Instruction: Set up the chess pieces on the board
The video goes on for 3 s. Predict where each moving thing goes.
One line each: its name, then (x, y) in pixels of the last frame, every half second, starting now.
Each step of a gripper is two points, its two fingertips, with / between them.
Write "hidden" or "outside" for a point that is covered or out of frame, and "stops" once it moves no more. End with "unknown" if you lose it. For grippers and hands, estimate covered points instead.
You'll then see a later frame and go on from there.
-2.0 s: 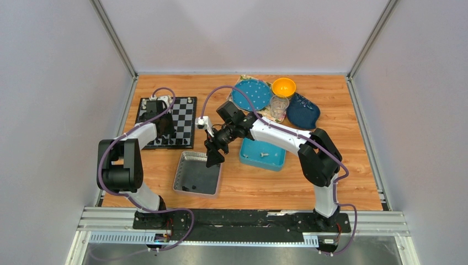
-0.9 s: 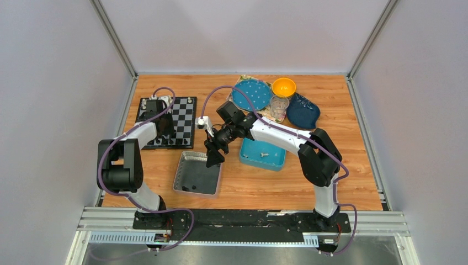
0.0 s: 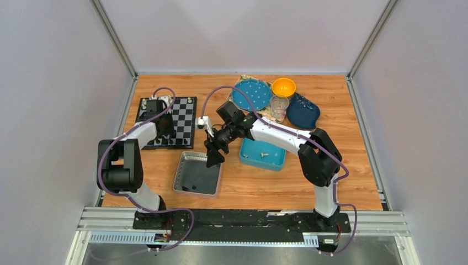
robot's left gripper: (172, 130)/(173, 130) (172, 131)/(173, 131) (170, 132)/(174, 132) (169, 122)/(174, 121) (153, 112)/(172, 109) (155, 125)/(173, 122) (159, 137)/(176, 133)
robot's right gripper: (207, 166)/(207, 156) (207, 166)/(207, 156) (207, 166)/(207, 156) (207, 167)/(207, 157) (210, 162)/(210, 151) (220, 146)/(223, 130) (244, 115)/(259, 102)

